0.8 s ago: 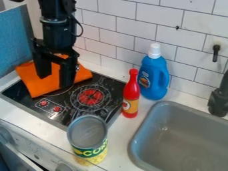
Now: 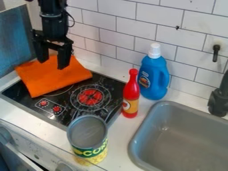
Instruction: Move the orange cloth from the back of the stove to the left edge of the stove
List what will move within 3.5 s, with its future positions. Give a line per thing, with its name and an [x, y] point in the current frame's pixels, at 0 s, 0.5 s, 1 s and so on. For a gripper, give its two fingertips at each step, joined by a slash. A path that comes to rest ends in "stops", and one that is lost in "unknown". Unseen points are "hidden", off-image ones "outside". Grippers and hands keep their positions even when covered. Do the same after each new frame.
orange cloth: [53, 75] [53, 75] [53, 75] [48, 80] [38, 87] [23, 96] [19, 95] [19, 95]
black robot gripper: [43, 61]/[62, 68] [44, 60]/[62, 66] [39, 66]/[57, 69] [29, 76]/[48, 80] [15, 90]/[30, 95] [0, 102]/[5, 108] [0, 84]/[2, 90] [0, 66]/[11, 72]

